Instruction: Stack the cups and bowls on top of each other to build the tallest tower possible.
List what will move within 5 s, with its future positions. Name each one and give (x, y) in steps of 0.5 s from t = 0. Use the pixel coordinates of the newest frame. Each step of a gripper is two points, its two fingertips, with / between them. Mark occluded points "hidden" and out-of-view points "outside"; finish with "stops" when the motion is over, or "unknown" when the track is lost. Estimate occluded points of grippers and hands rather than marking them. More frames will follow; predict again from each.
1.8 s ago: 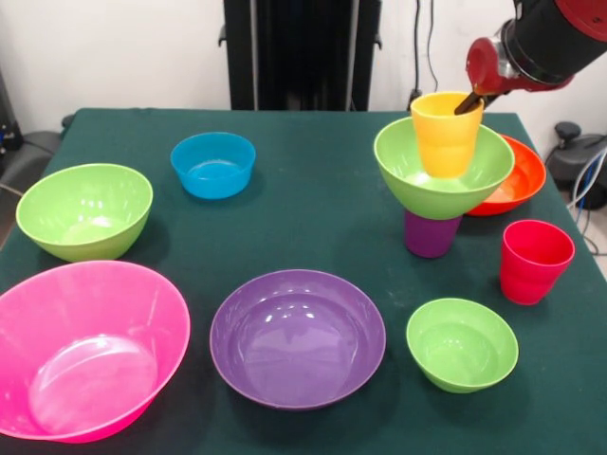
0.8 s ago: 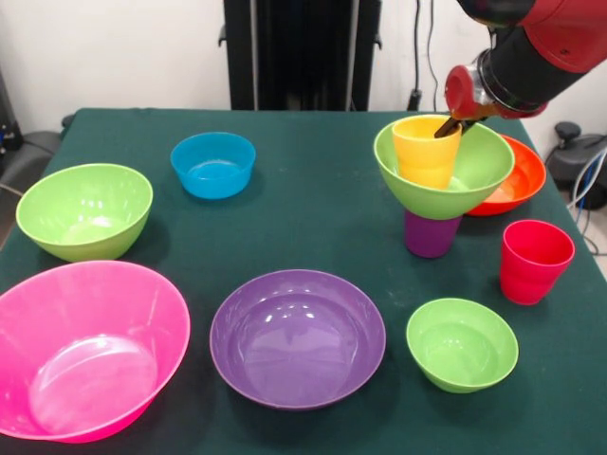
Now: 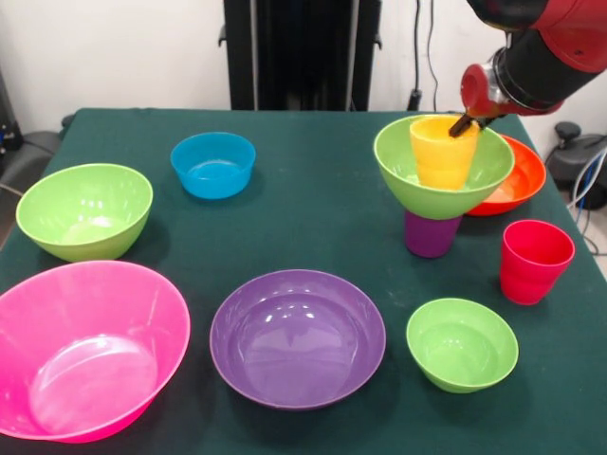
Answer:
gripper: (465, 137)/(465, 137) (476, 137)/(447, 137) (466, 138)/(437, 138) (469, 136)/(439, 135) (486, 123)/(454, 122) (488, 118)/(456, 116) (475, 113)/(441, 110) (373, 80)/(331, 72) (216, 97)/(170, 89) (211, 199)/(165, 194) (297, 183)/(256, 182)

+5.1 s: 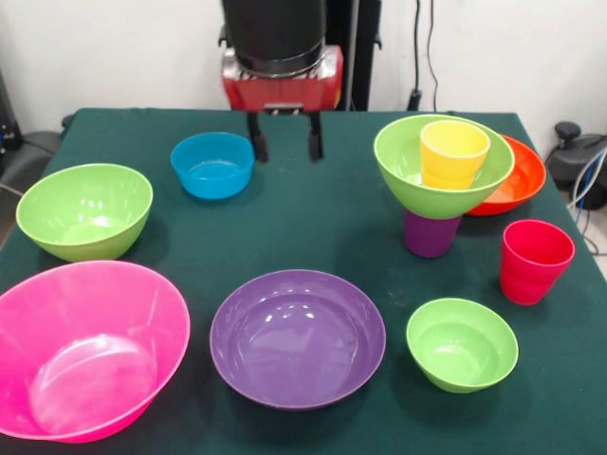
blue bowl: (213, 165) (213, 165) (213, 165) (213, 165) (213, 165) (192, 161) (192, 160) (189, 160) (188, 160) (188, 160) (193, 156)
gripper: (311, 166)/(271, 166) (317, 116)/(281, 116) (306, 114)/(273, 114) (281, 137)/(250, 137) (272, 160)/(242, 160) (270, 168)/(270, 168) (273, 163)/(257, 163) (268, 158)/(240, 158) (246, 152)/(217, 150) (242, 154)/(212, 151) (252, 157)/(224, 156)

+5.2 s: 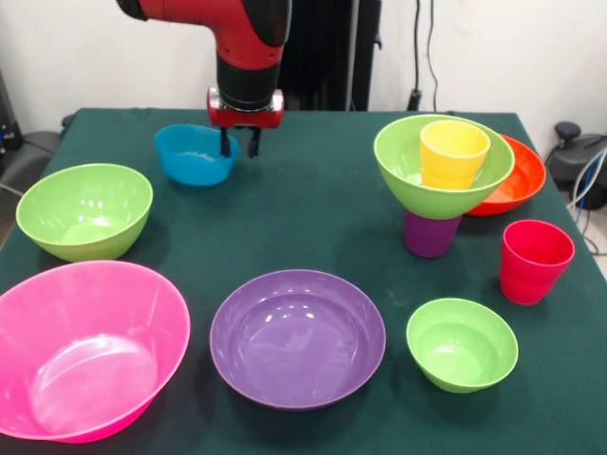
blue bowl: (196, 155) (190, 155) (184, 145) (190, 115) (193, 101) (208, 102) (249, 92) (312, 76) (383, 70) (418, 66) (437, 90)
gripper: (254, 156)/(230, 156) (234, 154)/(233, 154) (227, 150)/(227, 150) (236, 110)/(236, 110) (241, 98)/(241, 98) (257, 102)/(257, 102) (295, 93)/(295, 93) (363, 72)/(363, 72) (435, 64)/(435, 64) (469, 60)/(469, 60) (491, 79)/(491, 79)

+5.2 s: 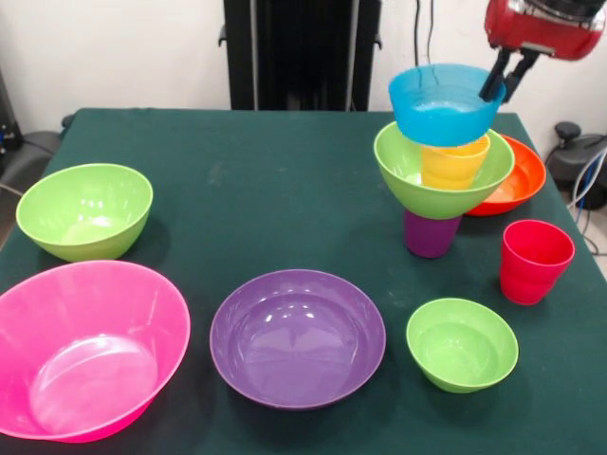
blue bowl: (447, 103) (444, 114) (444, 106) (457, 92) (471, 94) (471, 101) (468, 105) (466, 106) (466, 106) (456, 106) (446, 107)
gripper: (497, 102)/(497, 102) (493, 121)/(493, 121) (492, 107)/(492, 107) (509, 95)/(509, 95) (522, 96)/(522, 96) (522, 105)/(522, 105) (517, 109)/(517, 109) (513, 109)/(512, 109) (527, 114)/(493, 105) (506, 110)/(498, 108) (498, 109)/(498, 109)

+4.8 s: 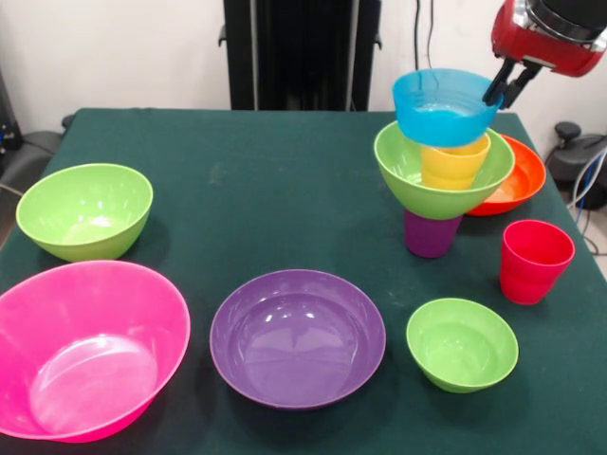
blue bowl: (447, 106) (446, 108) (446, 108) (448, 109) (454, 111) (458, 111) stops
gripper: (499, 109)/(499, 109) (498, 109)/(498, 109) (498, 109)/(498, 109) (499, 110)/(499, 110) (505, 111)/(505, 111) (511, 111)/(511, 111) (536, 117)/(500, 107) (536, 117)/(501, 107) (557, 91)/(518, 81) (552, 41)/(506, 31) outside

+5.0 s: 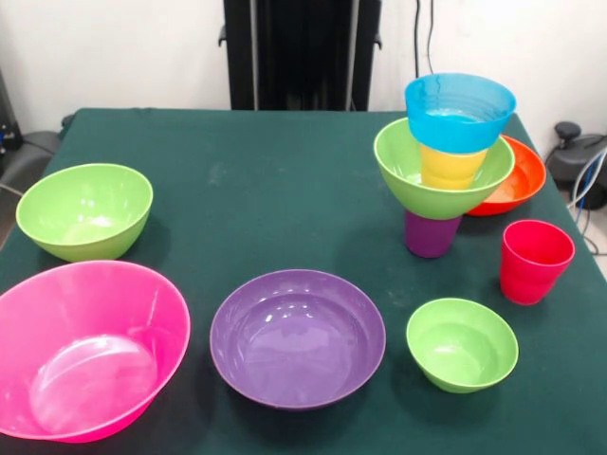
shallow purple bowl: (298, 339) (298, 339) (298, 339) (298, 339) (298, 339) (298, 339) (298, 339) (298, 339) (298, 339) (295, 336) (286, 322)
gripper: outside (200, 19)/(158, 8) (208, 94)/(169, 85) (249, 139)/(211, 133) (257, 172)/(222, 167) (273, 186)/(236, 182) (278, 202)/(239, 199) (287, 227)/(246, 224) (300, 273)/(261, 271) (306, 287)/(270, 285) (292, 283)/(257, 280)

